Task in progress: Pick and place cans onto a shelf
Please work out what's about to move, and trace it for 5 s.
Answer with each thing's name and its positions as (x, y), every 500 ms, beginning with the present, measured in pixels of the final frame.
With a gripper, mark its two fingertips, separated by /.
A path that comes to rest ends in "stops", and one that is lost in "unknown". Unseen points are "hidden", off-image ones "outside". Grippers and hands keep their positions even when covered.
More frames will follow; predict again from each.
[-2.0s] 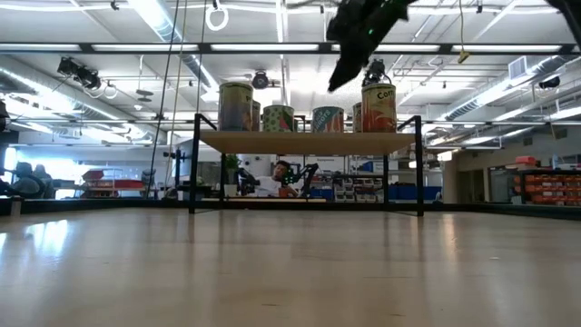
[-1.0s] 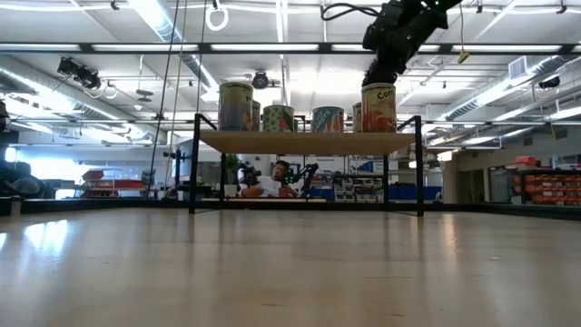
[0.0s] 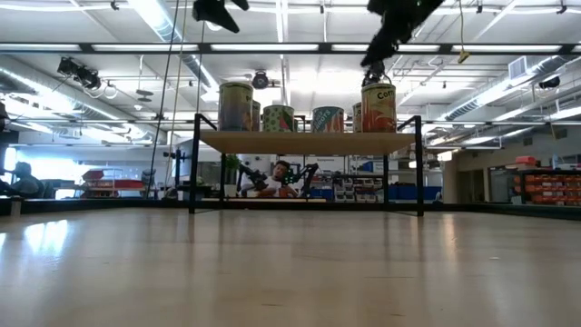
robot's left gripper: (239, 32)/(247, 11) (272, 79)/(280, 71) (295, 90)/(296, 82) (281, 115)/(280, 110) (284, 120)/(283, 117) (290, 118)/(290, 117) (288, 119)/(287, 118) (286, 102)/(289, 101) (278, 121)/(284, 123) (282, 122)/(289, 125) (284, 84)/(289, 81)
robot's right gripper: (366, 52)/(361, 66) outside/(352, 23) outside/(352, 20) outside/(352, 21) outside/(352, 22) outside/(352, 22) outside/(353, 22) outside/(348, 16) outside/(350, 22) stops

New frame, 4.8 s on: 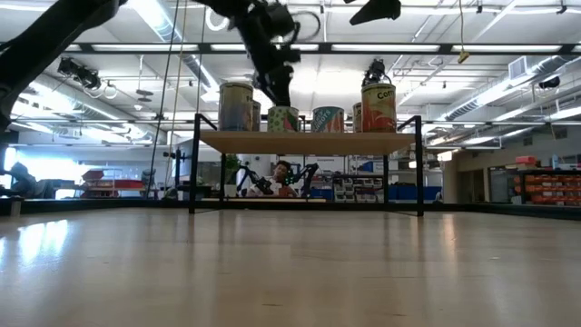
robot's left gripper: (282, 109)/(290, 112) (281, 98)/(285, 96) (281, 116)/(285, 117) (278, 115)/(281, 118) (276, 113)/(278, 117) (280, 112)/(281, 115) (281, 111)/(283, 114) (276, 86)/(279, 83) (270, 19)/(270, 10) outside outside
robot's right gripper: (344, 2)/(350, 23) (344, 1)/(350, 23) outside/(349, 18) outside/(349, 19) outside/(349, 20) outside/(349, 20) outside/(350, 21) outside/(349, 16) outside outside outside

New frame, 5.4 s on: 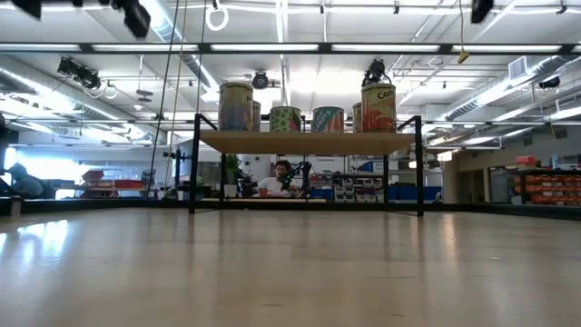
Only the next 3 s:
robot's left gripper: outside (164, 13)/(163, 11) (148, 14)/(146, 12) (157, 80)/(156, 79) (154, 94)/(153, 93) stops
robot's right gripper: outside outside/(457, 7) (452, 31)/(447, 42) (444, 93)/(441, 99) stops

